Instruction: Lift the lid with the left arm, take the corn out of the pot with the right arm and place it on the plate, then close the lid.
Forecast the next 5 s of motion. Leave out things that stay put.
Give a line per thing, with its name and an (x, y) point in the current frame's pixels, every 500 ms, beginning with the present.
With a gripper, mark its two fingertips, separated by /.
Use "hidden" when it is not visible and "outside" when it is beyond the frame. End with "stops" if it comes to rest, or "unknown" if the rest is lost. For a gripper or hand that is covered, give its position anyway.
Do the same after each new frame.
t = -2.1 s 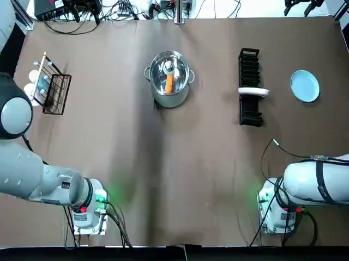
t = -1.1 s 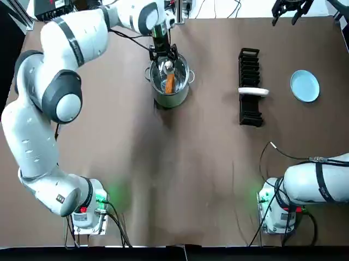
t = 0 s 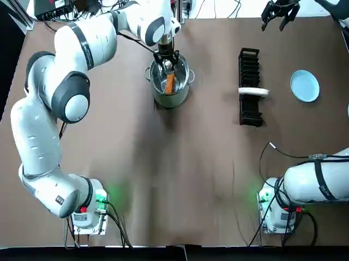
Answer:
glass pot lid: (170, 72) (167, 70) (159, 64) (135, 50) (114, 47) (112, 48) (109, 49) stops
left gripper: (163, 67)/(173, 66) (162, 63)/(171, 62) (155, 56)/(163, 55) (129, 43)/(137, 42) (108, 40)/(117, 39) (106, 40)/(114, 40) (103, 41)/(111, 41) stops
right gripper: (263, 31)/(281, 31) (247, 32)/(265, 31) (233, 33)/(251, 34) (219, 41)/(238, 43) (202, 52)/(219, 53) (187, 58)/(204, 58) (173, 63)/(189, 64) (164, 69)/(179, 70) (163, 76)/(177, 77) (163, 81)/(177, 82) (165, 83)/(174, 84)

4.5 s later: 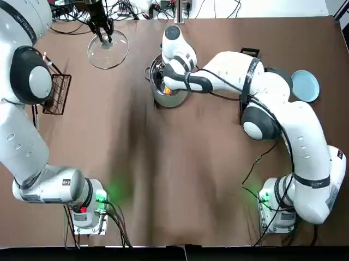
glass pot lid: (108, 49) (108, 49) (108, 49) (110, 49) (129, 55) (147, 62) (159, 68) (169, 74) stops
orange-yellow corn cob: (170, 82) hidden hidden (168, 70) (178, 50) (212, 38) (257, 39) (298, 45) (307, 65) (307, 79) (306, 83)
left gripper: (102, 42)/(111, 42) (102, 42)/(111, 42) (102, 42)/(111, 42) (104, 42)/(112, 42) (123, 47)/(132, 46) (142, 54)/(150, 53) (155, 61)/(163, 60) (165, 66)/(173, 65) (165, 66)/(173, 65) (162, 63)/(176, 62) (139, 40)/(156, 40)
right gripper: (163, 81)/(177, 82) (165, 83)/(174, 84) (165, 83)/(173, 83) (164, 74)/(173, 74) (174, 50)/(183, 51) (207, 39)/(216, 38) (253, 41)/(262, 38) (294, 49)/(303, 43) (303, 70)/(311, 64) (302, 84)/(311, 78) (301, 84)/(313, 82)

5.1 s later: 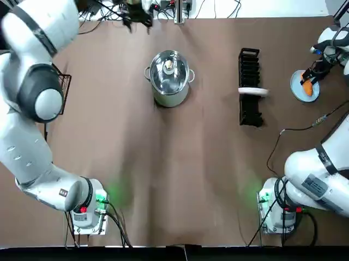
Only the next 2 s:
left gripper: (131, 32)/(149, 33) (93, 25)/(111, 29) (79, 27)/(98, 30) (71, 26)/(91, 29) (67, 23)/(87, 25)
right gripper: (301, 84)/(313, 83) (308, 55)/(321, 54) (286, 27)/(302, 28) (288, 4)/(306, 6) (290, 4)/(310, 5)

